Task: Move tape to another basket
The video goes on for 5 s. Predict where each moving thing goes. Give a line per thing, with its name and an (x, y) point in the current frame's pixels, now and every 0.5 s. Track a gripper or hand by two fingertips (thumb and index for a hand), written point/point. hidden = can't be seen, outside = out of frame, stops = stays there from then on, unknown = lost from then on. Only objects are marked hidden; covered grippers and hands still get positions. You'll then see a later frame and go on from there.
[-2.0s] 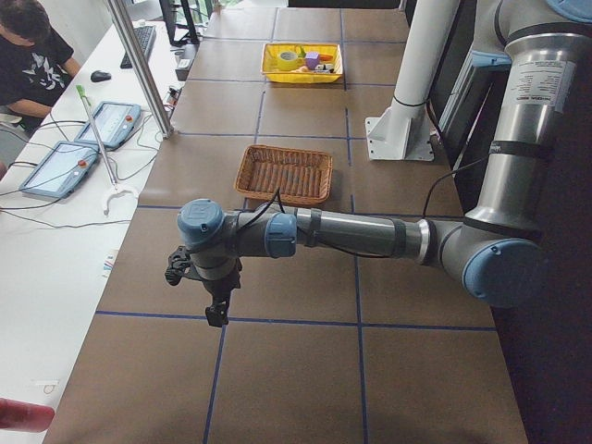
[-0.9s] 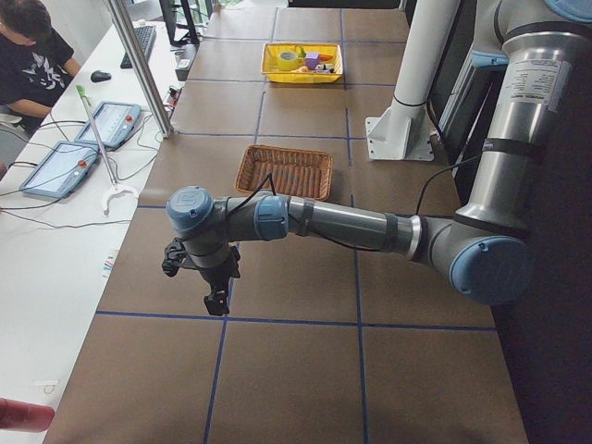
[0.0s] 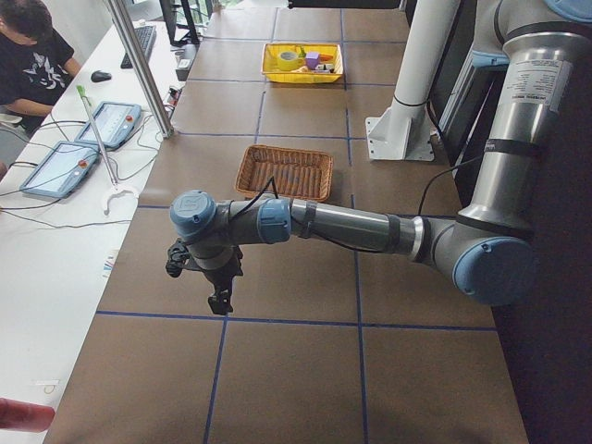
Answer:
yellow tape roll: (288, 61) (288, 61) (288, 61) (288, 61) (288, 61) (288, 61) (288, 61) (287, 60) (286, 59) (284, 58) (272, 54)
human hand on the left: outside (57, 62)/(63, 67) (57, 63)/(62, 67) (56, 65)/(61, 68) (54, 65)/(60, 68) (54, 64)/(59, 66) (54, 62)/(59, 65) (48, 60)/(54, 63) (43, 58)/(49, 62) (39, 56)/(44, 60) (39, 55)/(44, 58)
human hand on the right: outside (57, 62)/(52, 63) (57, 63)/(51, 64) (56, 65)/(51, 66) (55, 65)/(49, 66) (55, 64)/(49, 65) (55, 63)/(49, 63) (51, 62)/(45, 62) (48, 61)/(42, 61) stops
robot's left gripper: (230, 309)/(240, 277) (230, 306)/(240, 274) (230, 305)/(239, 272) (229, 303)/(239, 270) (229, 303)/(239, 270) (229, 303)/(239, 270) (230, 303)/(239, 270) (230, 303)/(239, 270) (229, 302)/(239, 270) (228, 298)/(238, 266) (231, 258)/(238, 227)
robot's right gripper: (291, 9)/(290, 2) (291, 11)/(290, 4) (292, 19)/(290, 12) (288, 41)/(287, 32) (290, 50)/(289, 42) (289, 55)/(288, 47) (289, 57)/(288, 50) (289, 58)/(289, 52) (290, 58)/(290, 55) (286, 53)/(286, 51) (274, 53)/(274, 52)

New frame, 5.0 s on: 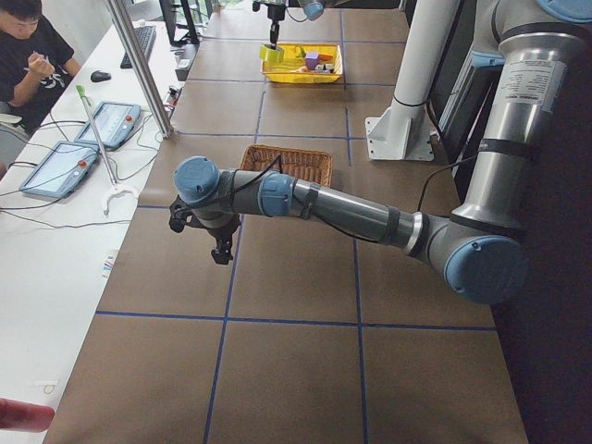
yellow tape roll: (272, 54) (274, 46) (279, 36) (290, 23) (297, 15) (302, 11) (305, 12) (308, 12) (311, 12) stops
human hand on the left: (39, 55)/(44, 58) (38, 55)/(43, 57) (37, 55)/(40, 54) (32, 55)/(34, 46) (22, 48)/(30, 38) stops
robot's left gripper: (231, 258)/(238, 227) (239, 186)/(241, 159) (249, 113)/(246, 87) (274, 62)/(268, 34) (293, 28)/(286, 1) (298, 15)/outside (301, 16)/outside (305, 15)/outside (307, 14)/outside (307, 13)/outside (304, 8)/(302, 1)
robot's right gripper: (274, 53)/(274, 52) (275, 53)/(276, 54) (282, 45)/(284, 47) (294, 32)/(295, 35) (301, 20)/(302, 24) (309, 24)/(311, 28) (314, 25)/(316, 30) (315, 26)/(317, 30) (316, 28)/(318, 33) stops

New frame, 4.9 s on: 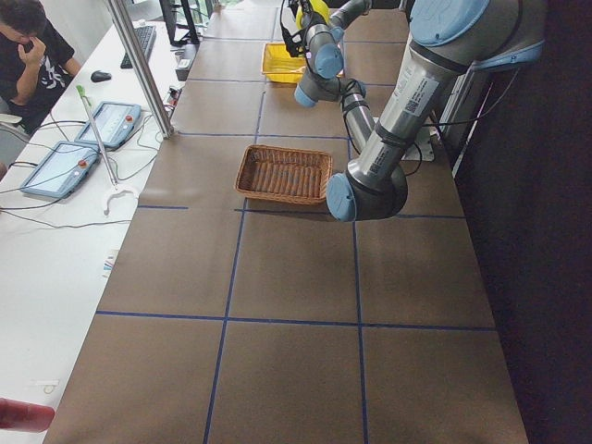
yellow tape roll: (313, 14) (312, 17) (312, 20) (310, 33) (305, 63) (299, 103) (293, 142) (291, 160) (290, 170) (289, 179) (289, 180)
human hand on the left: (20, 46)/(29, 36) (21, 47)/(30, 37) (22, 47)/(31, 39) (22, 47)/(31, 39) (31, 52)/(40, 46) (46, 60)/(54, 60) (61, 69)/(68, 73) (65, 73)/(72, 78) (64, 76)/(72, 80) (64, 78)/(71, 82) outside
robot's left gripper: (305, 10)/outside (303, 11)/(303, 10) (306, 8)/(305, 8) (310, 14)/(310, 14) (299, 60)/(299, 60) (289, 106)/(289, 106) (291, 141)/(291, 141) (288, 160)/(288, 160) (288, 172)/(288, 172) (289, 174)/(289, 174) (285, 173)/(286, 155)
robot's right gripper: (317, 30)/(319, 35) (315, 29)/(319, 38) (313, 20)/(322, 41) (309, 19)/(316, 39) (289, 30)/(294, 44) (276, 31)/(281, 38) (276, 34)/(279, 36) stops

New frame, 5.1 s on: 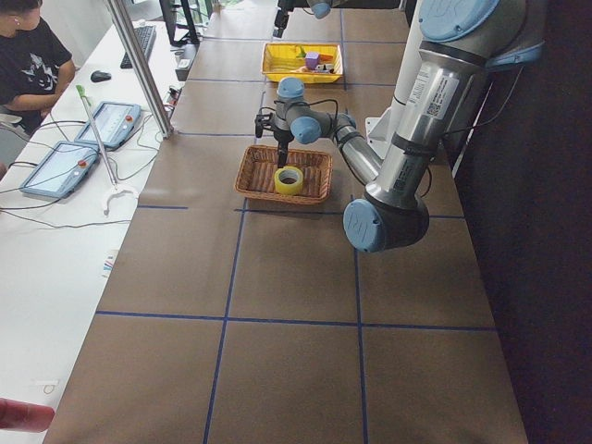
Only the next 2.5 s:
robot's left gripper: (281, 168)/(281, 150) (256, 175)/(264, 156) (224, 250)/(242, 225) (230, 326)/(245, 292) (253, 338)/(266, 303) (248, 339)/(263, 304)
robot's right gripper: (275, 38)/(279, 38) (272, 25)/(274, 21) (288, 3)/outside outside outside (298, 2)/outside

